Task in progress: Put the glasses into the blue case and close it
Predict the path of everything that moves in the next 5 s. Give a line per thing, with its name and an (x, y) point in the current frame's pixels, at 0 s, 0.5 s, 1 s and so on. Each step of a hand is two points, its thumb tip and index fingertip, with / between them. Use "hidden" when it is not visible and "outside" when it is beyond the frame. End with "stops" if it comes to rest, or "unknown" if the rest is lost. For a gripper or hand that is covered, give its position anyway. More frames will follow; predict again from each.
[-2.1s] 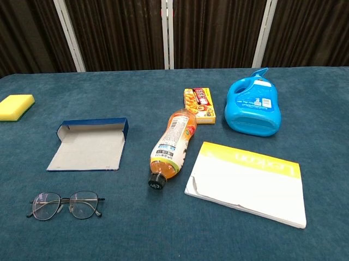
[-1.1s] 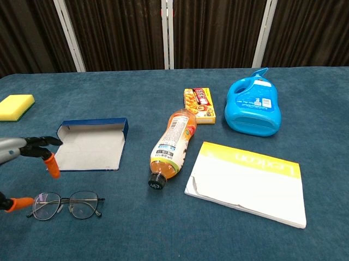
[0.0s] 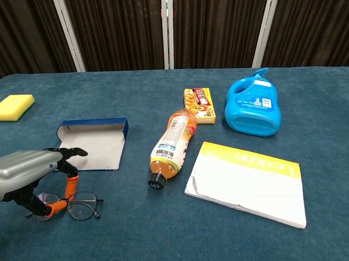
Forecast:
black-rimmed glasses: (65, 207) (69, 191) (80, 146) (90, 134) (89, 136) (93, 137) (93, 137) (93, 137) (93, 136) (95, 133) (95, 133)
robot hand with orange fingertips: (66, 203)/(69, 200) (67, 189)/(68, 187) (77, 146)/(77, 144) (91, 131)/(91, 130) (89, 135)/(92, 124) (86, 141)/(102, 96) (75, 151)/(99, 116) (59, 166)/(80, 144) (65, 165)/(82, 145) (69, 154)/(85, 132) (68, 161)/(88, 134)

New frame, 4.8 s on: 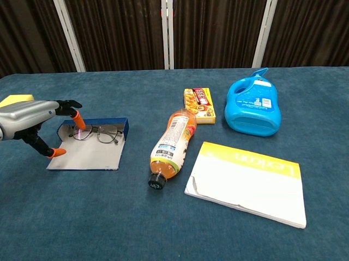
black-rimmed glasses: (95, 133) (95, 133) (95, 133) (95, 133) (97, 130) (98, 125) (101, 120) (103, 117) (98, 125) (85, 135) (72, 141)
blue glasses case: (89, 144) (89, 144) (89, 144) (89, 143) (91, 139) (94, 130) (101, 122) (104, 119) (97, 127) (82, 134) (70, 141)
robot hand with orange fingertips: (65, 151)/(84, 128) (72, 175)/(94, 143) (79, 173)/(99, 144) (83, 172)/(101, 145) (83, 164)/(100, 142) (82, 150)/(99, 135) (83, 136)/(95, 129) (84, 129)/(95, 127) (84, 125)/(91, 125) (71, 122)/(77, 124) (59, 125)/(66, 128)

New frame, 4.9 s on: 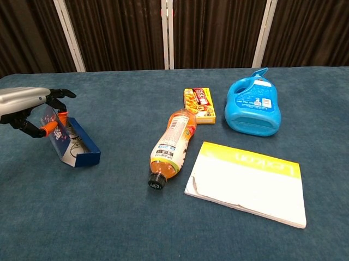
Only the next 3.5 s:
blue glasses case: (69, 139) (74, 147) (74, 148) (74, 148) (74, 149) (79, 141) (86, 142) (87, 142)
robot hand with orange fingertips: (56, 123)/(63, 127) (71, 133)/(77, 134) (62, 136)/(84, 98) (56, 149)/(86, 102) (62, 159)/(84, 128) (73, 153)/(86, 129) (70, 135)/(95, 90) outside

